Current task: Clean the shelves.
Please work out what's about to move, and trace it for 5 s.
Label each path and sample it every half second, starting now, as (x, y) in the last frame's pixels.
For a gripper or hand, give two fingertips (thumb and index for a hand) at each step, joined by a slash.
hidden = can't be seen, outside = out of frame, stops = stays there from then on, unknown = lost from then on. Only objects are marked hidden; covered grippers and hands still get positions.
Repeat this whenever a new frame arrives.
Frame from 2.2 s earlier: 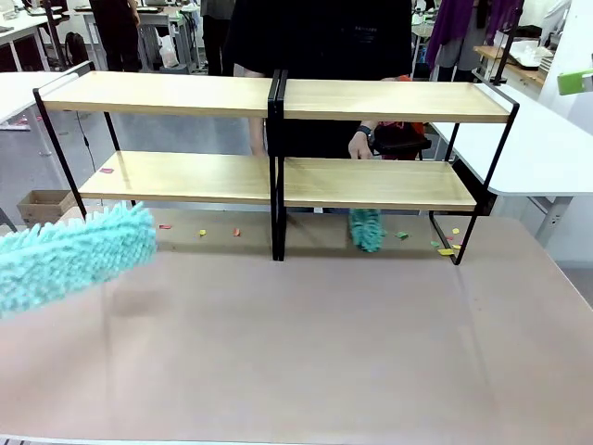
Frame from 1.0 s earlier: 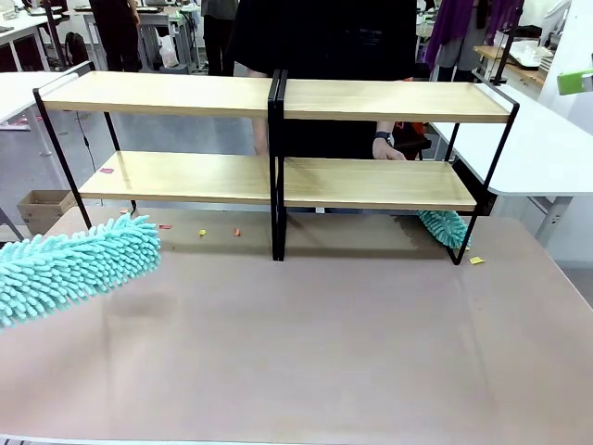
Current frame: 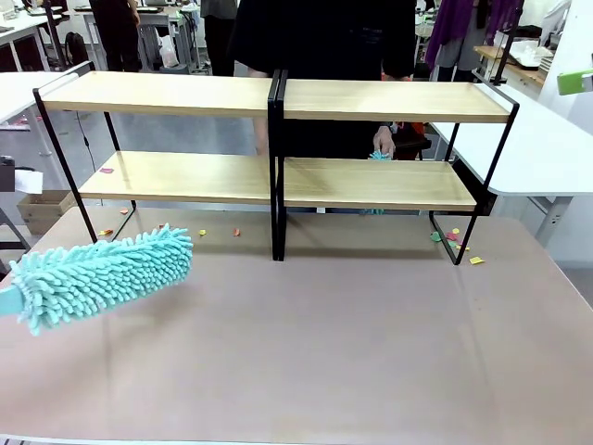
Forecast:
teal microfiber duster: (80, 283) (126, 278) (172, 273) (193, 263) (214, 258) (216, 260) (190, 260) (115, 269) (104, 236) (124, 246) (145, 256)
teal microfiber duster: (378, 181) (374, 188) (370, 195) hidden (374, 197) (372, 197) (382, 197) (372, 197) stops
hand on the left: (268, 172)/(263, 183) (260, 176)/(255, 186) (253, 179)/(247, 189) (247, 181)/(242, 192) (252, 179)/(246, 190) (266, 175)/(262, 185) (275, 172)/(271, 182) stops
hand on the right: (376, 151)/(385, 157) (370, 164)/(377, 170) (364, 176)/(370, 183) (364, 184)/(370, 191) (368, 180)/(374, 187) (372, 176)/(378, 182) (383, 175)/(389, 182) (377, 176)/(384, 183) stops
robot's left gripper: outside (70, 314)/(65, 311) (142, 312)/(138, 310) (167, 298)/(161, 297) (197, 289)/(191, 288) (205, 297)/(200, 297) (167, 298)/(161, 297) (105, 312)/(98, 312) (116, 268)/(109, 269) (139, 275)/(133, 275) (141, 288)/(135, 287)

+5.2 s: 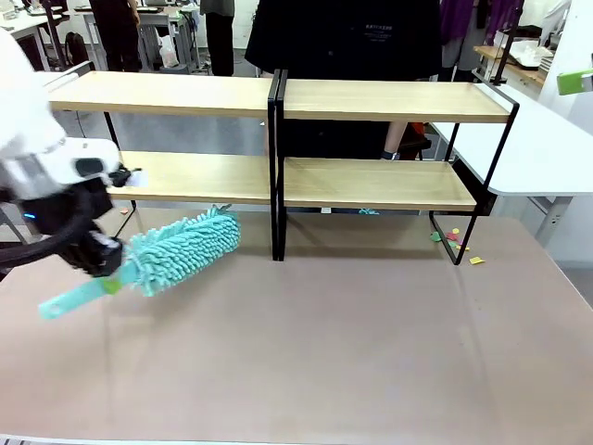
teal microfiber duster: (153, 261) (128, 241) (103, 222) (78, 202) (53, 183) (27, 164) (8, 149) (37, 216) (88, 343) (115, 382) (136, 357)
robot's left gripper: (105, 292)/(100, 290) outside outside outside outside outside outside outside outside (1, 365)/(6, 361) (42, 359)/(49, 350)
robot's right gripper: (587, 66)/(550, 86) (587, 66)/(550, 86) (587, 66)/(550, 86) (587, 66)/(550, 86) (587, 66)/(550, 86) (587, 66)/(550, 86) (587, 66)/(550, 86) (534, 101)/(512, 116) (511, 210)/(522, 196) (521, 225)/(528, 210) (518, 224)/(526, 210)

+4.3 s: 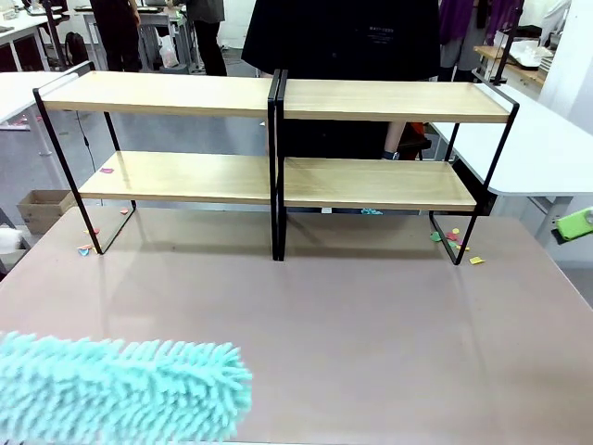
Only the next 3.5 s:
teal microfiber duster: (107, 391) (127, 367) (148, 343) (153, 371) stops
robot's left gripper: outside (40, 359)/(42, 356) (41, 349)/(49, 339) (52, 321)/(58, 305) (23, 311)/(38, 302) outside outside outside
robot's right gripper: (538, 238)/(541, 228) (515, 221)/(523, 206) (519, 225)/(527, 211) (519, 224)/(527, 210) (520, 226)/(528, 212) (512, 246)/(511, 210) (507, 249)/(506, 216) (509, 249)/(508, 216)

